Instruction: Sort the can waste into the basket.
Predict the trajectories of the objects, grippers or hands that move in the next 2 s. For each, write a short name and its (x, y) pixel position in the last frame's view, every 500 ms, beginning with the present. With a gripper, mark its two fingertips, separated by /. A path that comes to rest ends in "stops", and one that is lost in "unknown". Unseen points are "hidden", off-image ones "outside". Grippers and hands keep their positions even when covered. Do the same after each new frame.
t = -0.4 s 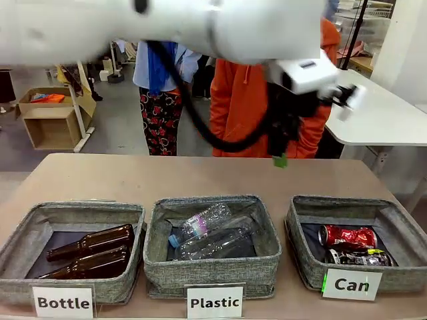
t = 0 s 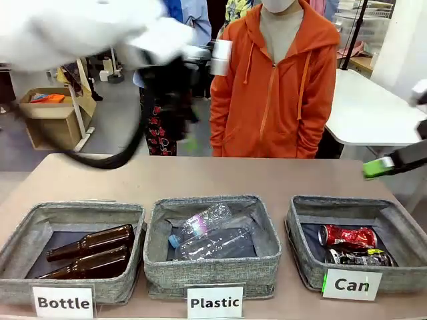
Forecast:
left gripper: (193, 151)/(196, 121) (109, 163)/(121, 148) (67, 160)/(95, 169) stops
right gripper: (364, 170)/(367, 178) (300, 167)/(306, 187) (316, 141)/(317, 177) (314, 140)/(315, 177) (313, 140)/(313, 177)

